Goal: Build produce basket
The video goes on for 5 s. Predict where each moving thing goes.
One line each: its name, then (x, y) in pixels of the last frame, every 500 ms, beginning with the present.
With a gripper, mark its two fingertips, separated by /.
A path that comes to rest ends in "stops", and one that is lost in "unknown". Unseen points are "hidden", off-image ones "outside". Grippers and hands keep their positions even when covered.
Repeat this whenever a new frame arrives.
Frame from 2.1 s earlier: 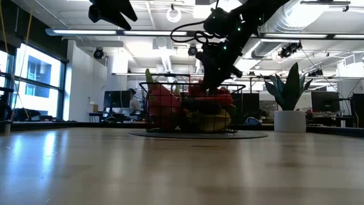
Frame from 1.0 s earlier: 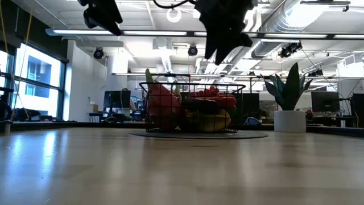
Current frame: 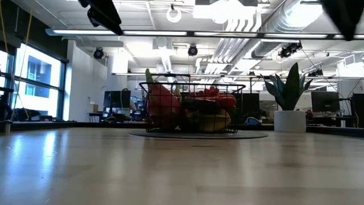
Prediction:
green grape bunch: hidden hidden hidden hidden hidden (282, 91) (207, 59) (197, 60) (210, 76) (211, 84) (208, 83)
robot's left gripper: (121, 34)/(120, 25) (123, 33)/(122, 24) (123, 33)/(122, 24) (123, 33)/(122, 24) (123, 33)/(122, 24) (115, 42)/(113, 33) (108, 43)/(106, 31) (100, 26)/(97, 13) (91, 23)/(89, 10) (89, 40)/(86, 27) (93, 53)/(89, 40)
robot's right gripper: (348, 30)/(346, 43) outside outside outside outside (285, 86)/(285, 86) (200, 48)/(201, 49) (195, 53)/(195, 53) (213, 73)/(214, 73) (212, 81)/(215, 82) (207, 70)/(217, 75)

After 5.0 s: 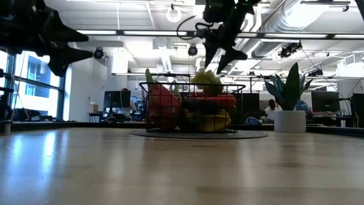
green grape bunch: (208, 83) (192, 91) stops
robot's right gripper: (207, 70)/(217, 75) (199, 46)/(209, 53) (187, 19)/(197, 30) (190, 6)/(199, 17) (226, 2)/(232, 11) (259, 19)/(262, 29) (276, 36)/(276, 47) (284, 48)/(283, 58) (284, 62)/(283, 73) (282, 69)/(283, 80) (282, 69)/(283, 80)

